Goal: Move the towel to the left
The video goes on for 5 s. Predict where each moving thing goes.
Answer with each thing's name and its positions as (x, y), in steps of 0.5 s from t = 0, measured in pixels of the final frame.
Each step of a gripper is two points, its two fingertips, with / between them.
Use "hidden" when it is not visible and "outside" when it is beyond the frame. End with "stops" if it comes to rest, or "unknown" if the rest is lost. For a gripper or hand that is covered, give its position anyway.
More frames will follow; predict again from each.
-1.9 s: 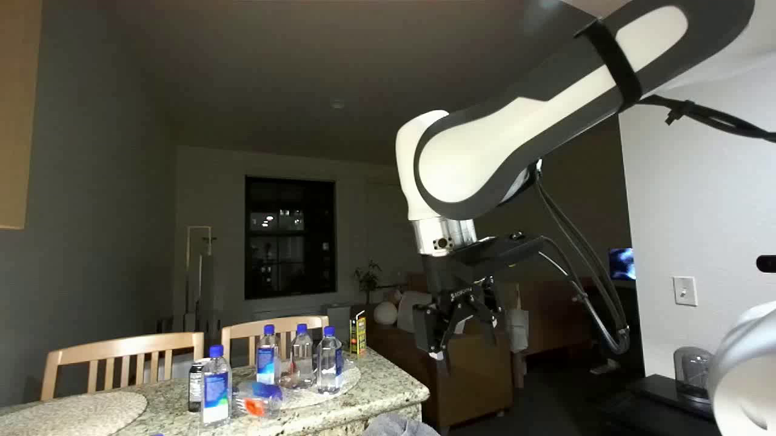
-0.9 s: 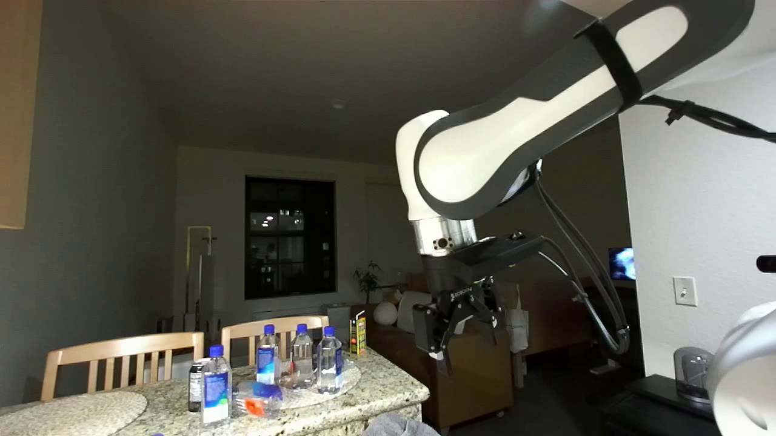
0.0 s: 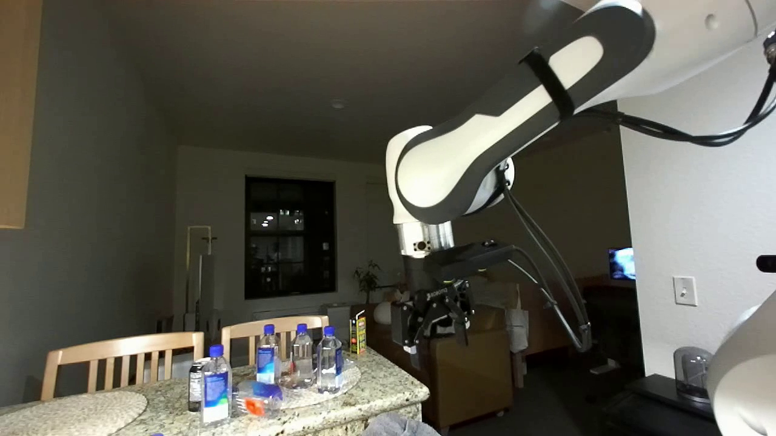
grey towel: (400, 428) (400, 428) (400, 428) (400, 428) (400, 428) (400, 428) (401, 429) (402, 429) (395, 422) (384, 405) (361, 384)
gripper: (461, 345)/(420, 365) (430, 352)/(390, 368) (402, 371)/(362, 384) (397, 394)/(358, 408) (405, 424)/outside outside outside outside (407, 419)/(403, 423) (391, 379)/(387, 382) (356, 340)/(351, 342)

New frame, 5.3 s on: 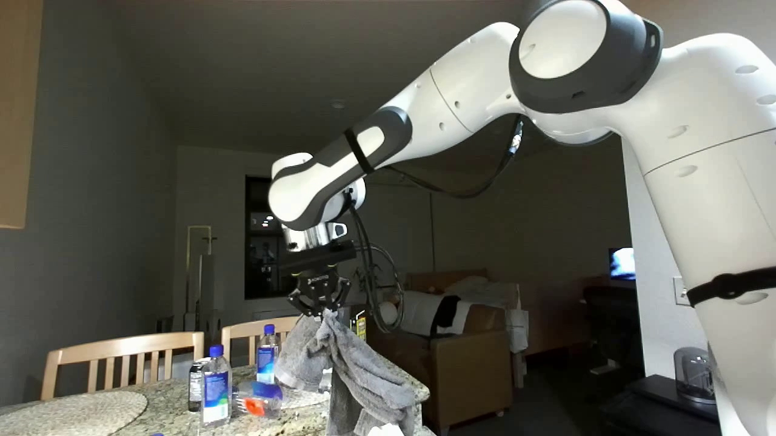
grey towel: (346, 373) (279, 370) (254, 375) (242, 394) hidden hidden hidden hidden hidden hidden hidden
gripper: (333, 328)/(328, 330) (283, 310)/(278, 311) (255, 317)/(249, 317) (250, 351)/(244, 352) (261, 393)/(254, 394) (252, 429)/(245, 430) outside outside outside outside outside

